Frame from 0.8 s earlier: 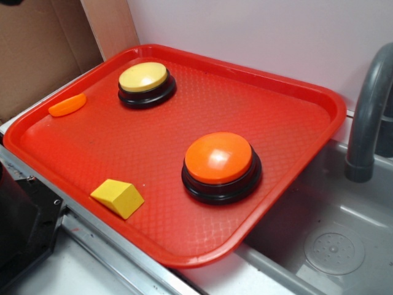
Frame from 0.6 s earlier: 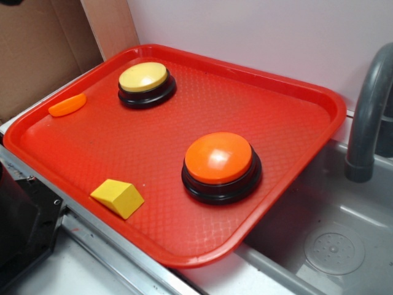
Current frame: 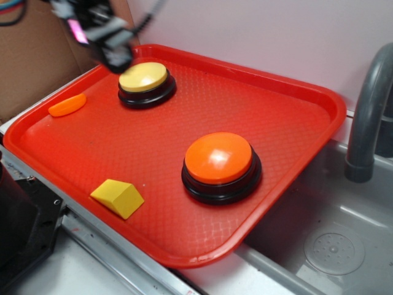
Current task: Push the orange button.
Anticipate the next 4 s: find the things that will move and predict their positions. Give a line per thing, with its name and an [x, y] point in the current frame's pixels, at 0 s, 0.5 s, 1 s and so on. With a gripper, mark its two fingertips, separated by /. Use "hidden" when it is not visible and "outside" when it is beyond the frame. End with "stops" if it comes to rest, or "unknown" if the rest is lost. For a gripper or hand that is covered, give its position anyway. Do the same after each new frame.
robot's right gripper: [110, 60]/[134, 81] [211, 129]/[237, 166] [181, 104]/[208, 137] [179, 103]/[207, 136] [188, 138]/[216, 169] [193, 145]/[220, 176] [175, 106]/[204, 135] [163, 82]/[194, 107] [160, 73]/[192, 97]

